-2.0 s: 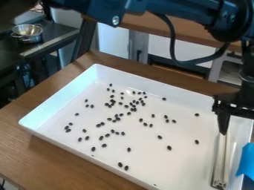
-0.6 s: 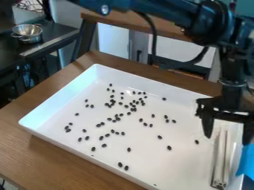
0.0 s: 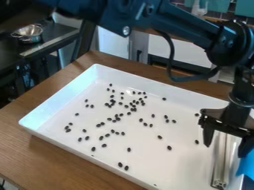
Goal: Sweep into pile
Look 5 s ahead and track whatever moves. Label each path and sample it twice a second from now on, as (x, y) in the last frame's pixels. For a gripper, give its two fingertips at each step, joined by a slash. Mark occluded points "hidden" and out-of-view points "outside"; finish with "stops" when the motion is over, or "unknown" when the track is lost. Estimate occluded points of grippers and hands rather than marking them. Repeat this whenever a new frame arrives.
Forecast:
silver metal bar: (222, 157) (220, 157) (213, 156) (200, 153) (160, 142) (132, 132) (100, 119) (72, 117) (110, 116) (160, 118) (197, 129)
black beans: (120, 119) (120, 118) (119, 118) (117, 117) (115, 116) (111, 115) (104, 112) (96, 111) stops
black robot gripper: (208, 147)/(241, 157) (203, 150)/(234, 160) (201, 150)/(225, 158) (192, 149)/(209, 154) (155, 138)/(169, 142) (127, 127)/(141, 131) (96, 115)/(108, 120) (67, 112)/(79, 117) (105, 110)/(118, 114) (156, 111)/(171, 115) (191, 124)/(206, 127)

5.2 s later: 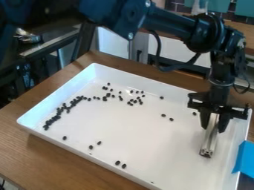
silver metal bar: (211, 133) (205, 131) (192, 127) (167, 119) (146, 111) (125, 102) (107, 98) (96, 98) (121, 98) (157, 133) (174, 155)
black beans: (94, 110) (94, 110) (94, 110) (93, 110) (90, 108) (86, 106) (83, 105) (79, 105) stops
black robot gripper: (205, 129)/(221, 132) (199, 129)/(214, 132) (185, 125)/(200, 128) (161, 116)/(175, 119) (140, 108)/(153, 110) (120, 100)/(132, 102) (102, 95)/(114, 97) (91, 93)/(103, 95) (116, 95)/(129, 95) (150, 130)/(166, 130) (167, 151)/(184, 153)

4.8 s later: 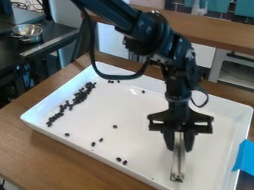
silver metal bar: (179, 154) (167, 156) (139, 146) (106, 133) (73, 119) (79, 118) (131, 125) (163, 122) (168, 114) (153, 109) (137, 104)
black beans: (78, 105) (78, 105) (78, 105) (77, 104) (75, 103) (75, 103) (75, 103) (83, 100) (92, 96) stops
white tray: (144, 125) (144, 125) (144, 125) (144, 125) (144, 125) (144, 125) (143, 125) (151, 121) (158, 117) stops
black robot gripper: (171, 151)/(188, 152) (160, 152)/(177, 155) (132, 143)/(148, 147) (101, 129)/(115, 133) (69, 115)/(81, 120) (75, 114)/(87, 119) (126, 120)/(140, 122) (158, 117)/(172, 118) (163, 110)/(177, 111) (147, 106)/(160, 106) (132, 101)/(144, 102)

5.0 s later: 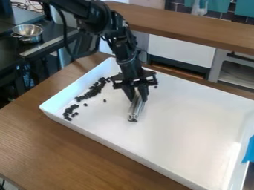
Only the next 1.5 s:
silver metal bar: (137, 104) (115, 100) (123, 97) (138, 95)
black robot gripper: (132, 101)/(144, 102) (110, 96)/(122, 97) (118, 93)/(130, 94) (133, 91)/(146, 92)

